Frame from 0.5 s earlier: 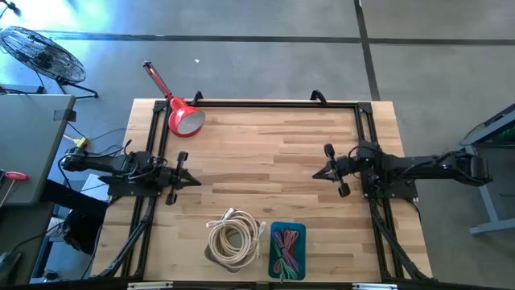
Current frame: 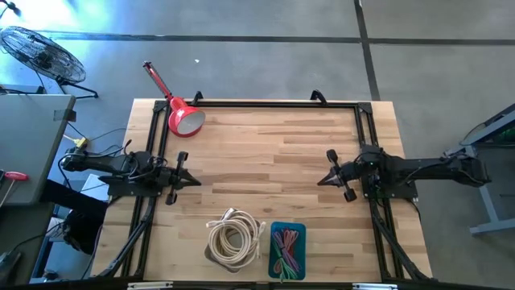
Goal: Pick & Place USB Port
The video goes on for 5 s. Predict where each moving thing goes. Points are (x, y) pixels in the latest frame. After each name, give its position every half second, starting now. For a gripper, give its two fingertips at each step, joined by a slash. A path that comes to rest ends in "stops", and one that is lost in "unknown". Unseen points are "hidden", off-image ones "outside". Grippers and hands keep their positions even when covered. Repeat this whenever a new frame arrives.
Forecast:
robot's right gripper: (317, 184)/(317, 184) (321, 175)/(321, 175) (326, 173)/(326, 173) (325, 170)/(325, 170) stops

